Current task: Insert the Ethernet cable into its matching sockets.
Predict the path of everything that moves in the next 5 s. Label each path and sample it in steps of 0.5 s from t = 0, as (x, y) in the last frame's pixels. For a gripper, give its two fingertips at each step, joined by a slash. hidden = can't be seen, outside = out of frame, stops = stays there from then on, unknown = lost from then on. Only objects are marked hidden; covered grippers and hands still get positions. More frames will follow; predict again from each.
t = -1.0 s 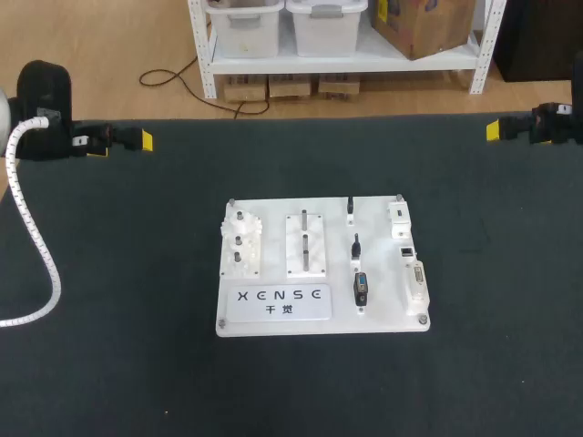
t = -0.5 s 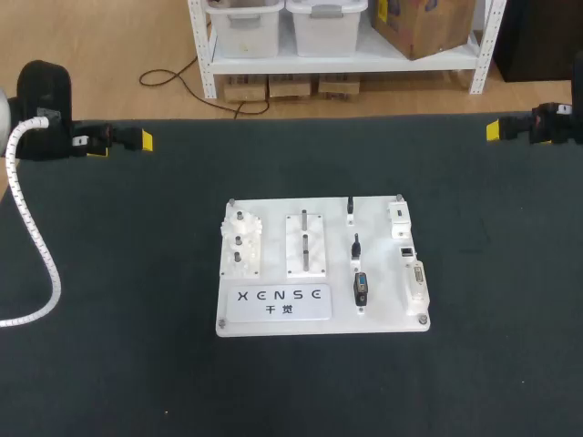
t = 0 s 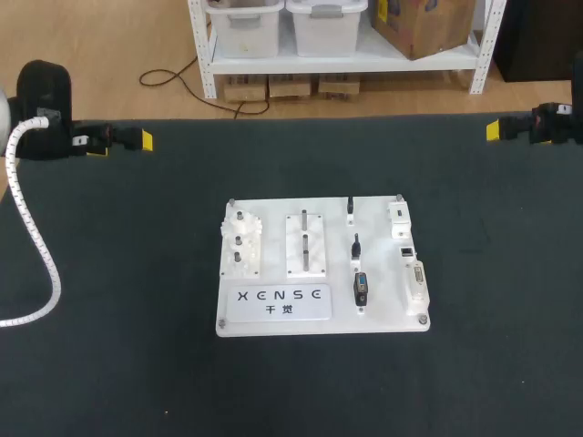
robot's left gripper: (106, 148)/(148, 143) (167, 112)/(201, 127) (241, 143)/(254, 180) (261, 177)/(259, 221) (269, 206)/(269, 252) (273, 217)/(273, 262) (279, 218)/(278, 261) stops
robot's right gripper: (490, 135)/(530, 138) (490, 135)/(530, 138) (490, 135)/(530, 138) (490, 135)/(530, 138) (490, 135)/(530, 138) (490, 135)/(530, 138) (490, 135)/(530, 138) (463, 147)/(503, 144) (379, 184)/(426, 182) (342, 232)/(396, 227) (336, 248)/(391, 240)

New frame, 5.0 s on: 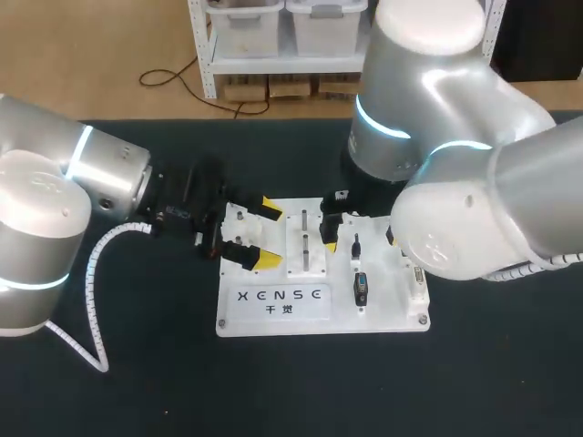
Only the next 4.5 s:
black Ethernet plug: (356, 248) (356, 248) (359, 247) (369, 235) (391, 233) (408, 237) (412, 238) stops
robot's right gripper: (336, 248)/(391, 240) (343, 252)/(377, 247) (354, 251)/(361, 250) (359, 242)/(367, 241) (387, 235)/(395, 235) (405, 240)/(413, 239) (407, 240)/(415, 239) stops

